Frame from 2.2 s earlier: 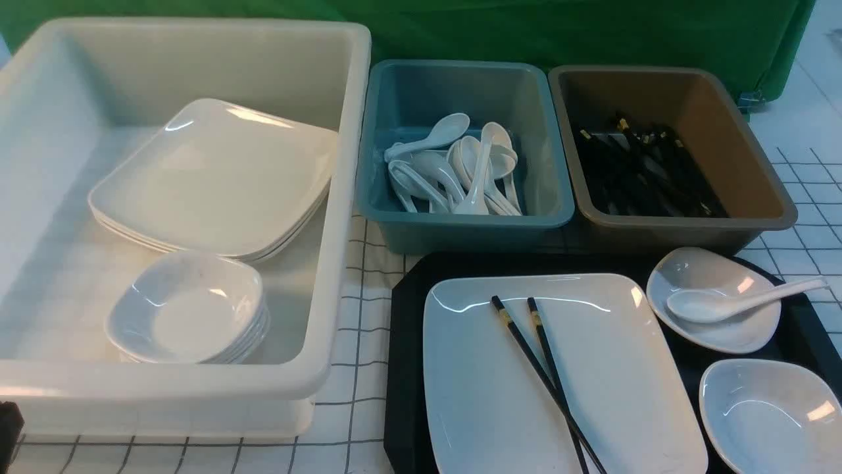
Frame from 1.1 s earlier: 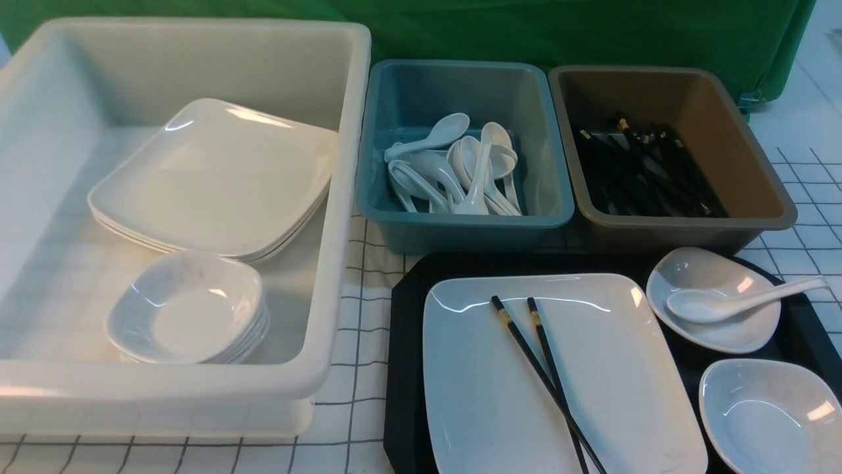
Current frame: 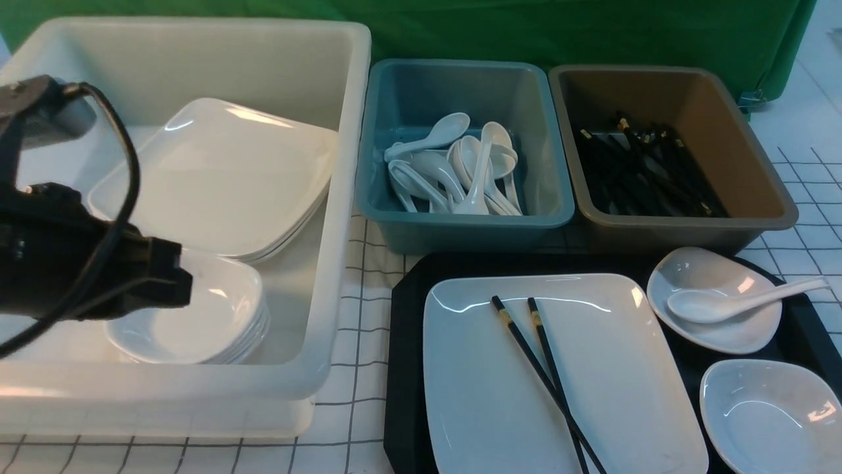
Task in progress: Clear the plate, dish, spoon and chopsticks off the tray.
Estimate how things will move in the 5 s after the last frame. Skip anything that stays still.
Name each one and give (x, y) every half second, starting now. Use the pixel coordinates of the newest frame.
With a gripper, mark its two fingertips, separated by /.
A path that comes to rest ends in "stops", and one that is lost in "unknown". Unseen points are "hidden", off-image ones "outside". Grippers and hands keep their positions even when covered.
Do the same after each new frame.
robot's left gripper: (181, 284)/(182, 284) (383, 428)/(383, 429) (391, 395)/(391, 396) (490, 291)/(490, 291) (493, 292)/(494, 293) (495, 289)/(496, 290) (498, 281)/(499, 282) (501, 271)/(502, 272) stops
robot's right gripper: outside outside (790, 278)/outside (783, 264)/(841, 290) (793, 270)/(830, 286) (806, 276)/(817, 281) (814, 272)/(817, 274) (782, 256)/(827, 280) (789, 262)/(807, 273) (797, 264)/(797, 264) (748, 259)/(777, 271)

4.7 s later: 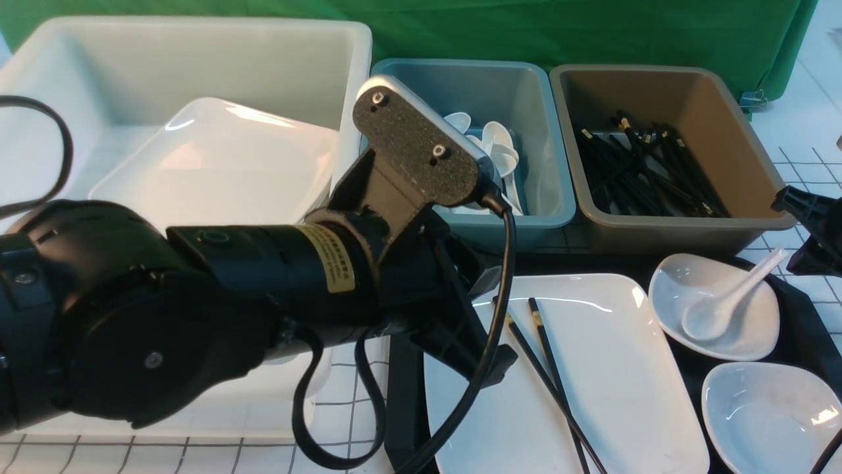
white soup spoon: (728, 300) (724, 300) (715, 297) (716, 298) (738, 292) (730, 197) (674, 141) (602, 148) (530, 155) hidden hidden
robot's left gripper: (499, 268)/(500, 269) (499, 268)/(500, 269) (499, 268)/(500, 269) (499, 268)/(500, 269) (499, 268)/(500, 269) (528, 172)/(529, 173) (364, 105)/(365, 105) (369, 183)/(370, 183) (503, 348)/(504, 349) (522, 323)/(547, 331) (498, 329)/(560, 334)
robot's right gripper: (797, 265)/(797, 265) (717, 281)/(766, 301) (693, 291)/(726, 305) (713, 303)/(718, 305) (736, 305)/(739, 306) (766, 236)/(769, 236) (560, 93)/(563, 93) (486, 105)/(517, 115) (678, 71)/(685, 70) (790, 206)/(814, 200) outside

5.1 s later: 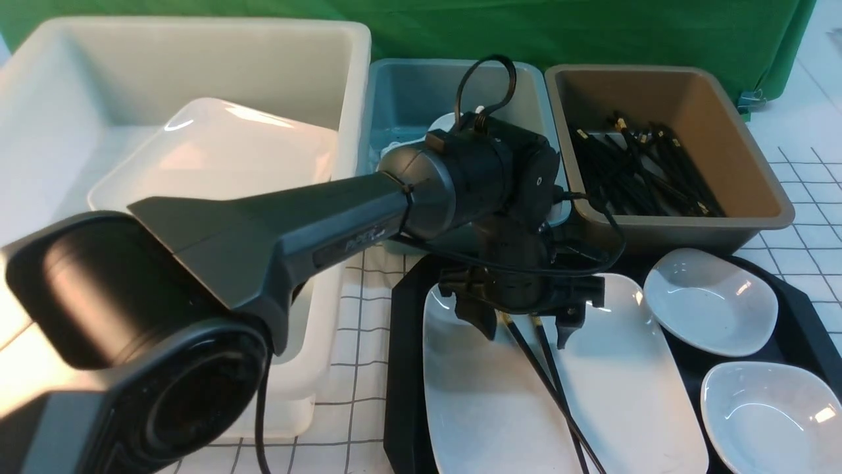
pair of black chopsticks: (553, 382) (551, 384) (568, 365) (614, 315) (650, 260) (646, 192) (642, 165) (636, 165) stops
robot's left gripper: (502, 331)/(563, 336) (512, 342)/(570, 354) (522, 349)/(537, 353) (578, 323)/(588, 326) (727, 121)/(739, 124) outside (647, 54)/(697, 72) (615, 83)/(618, 85) (581, 179)/(581, 179) (526, 331)/(528, 332) (507, 358)/(508, 359)
robot's right gripper: outside outside outside outside outside outside outside outside (803, 436)/outside outside/(785, 451) outside/(759, 472)

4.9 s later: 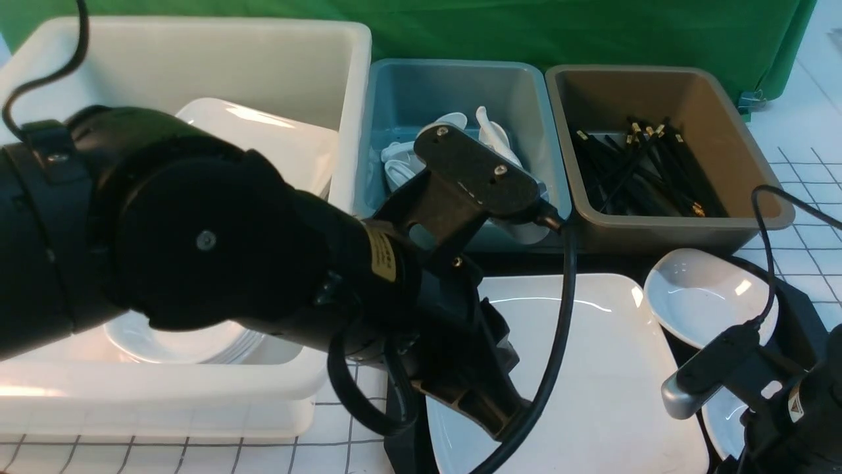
small white dish: (710, 302) (714, 303) (714, 303) (714, 303) (714, 303) (714, 303) (714, 303) (714, 303) (717, 303) (726, 293) (641, 242)
small white dish: (774, 421) (788, 421) (750, 240) (331, 169) (200, 258) (184, 301) stops
robot's left gripper: (506, 359)/(507, 360) (516, 339)/(517, 340) (482, 179)/(484, 180) (100, 74)/(101, 74) (4, 210)/(5, 210) (39, 207)/(41, 207) (203, 181)/(204, 181) (487, 354)/(487, 354) (481, 374)/(481, 374) (480, 368)/(481, 369) (434, 209)/(435, 210)
robot's right gripper: outside/(766, 473) (755, 462)/(763, 453) (743, 241)/(747, 238) (307, 157)/(311, 152) (171, 280)/(175, 274) (144, 287)/(192, 235) (549, 136)/(552, 134) (724, 363)/(762, 328) (705, 375)/(735, 338) (710, 343)/(715, 337) (609, 205)/(612, 202)

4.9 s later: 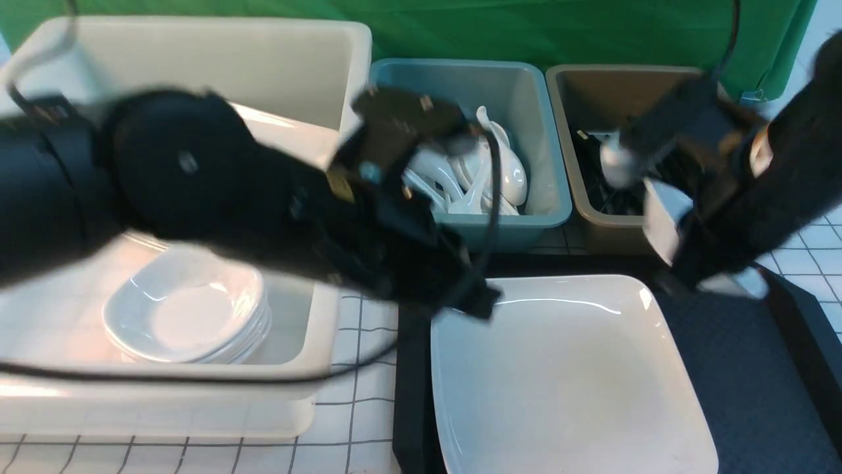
small white dish: (700, 242) (406, 239) (172, 243) (179, 274) (184, 299) stops
large white square plate: (570, 388) (570, 388) (570, 388) (570, 388) (570, 388) (570, 388) (570, 388) (567, 388) (583, 363) (556, 225) (364, 54)
robot's left gripper: (472, 274)/(472, 275) (86, 97)/(87, 97) outside outside (166, 205)/(168, 205) (354, 308)/(355, 308) (370, 309)/(372, 310) (367, 308)/(368, 308) (364, 300)/(365, 301) (247, 214)/(248, 214) (21, 121)/(22, 121)
robot's right gripper: (676, 256)/(679, 252) (279, 156)/(282, 152) (164, 287)/(169, 280) (125, 290)/(169, 238) outside (736, 275)/(754, 273) (632, 292)/(666, 294) (613, 308)/(631, 305) (652, 258)/(656, 257) (696, 100)/(700, 99) outside

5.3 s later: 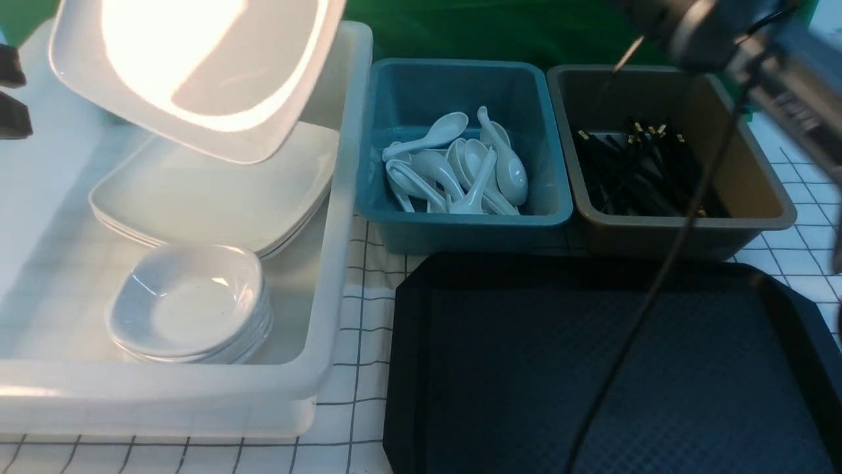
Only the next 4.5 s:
large white square plate: (204, 26) (191, 86) (214, 122) (221, 161) (213, 172) stops
robot's left gripper: (13, 116)/(15, 115) (12, 115)/(13, 114) (10, 106)/(12, 106) (12, 109)/(13, 108) (12, 109)/(14, 109) (141, 175)/(142, 174) (331, 200)/(332, 201) (155, 221)/(157, 222) (133, 383)/(134, 384) (135, 385)/(136, 386)
robot's right gripper: outside (303, 9)/(306, 10) (304, 50)/(311, 50) (297, 51)/(324, 53) (316, 42)/(341, 45) outside outside outside outside outside

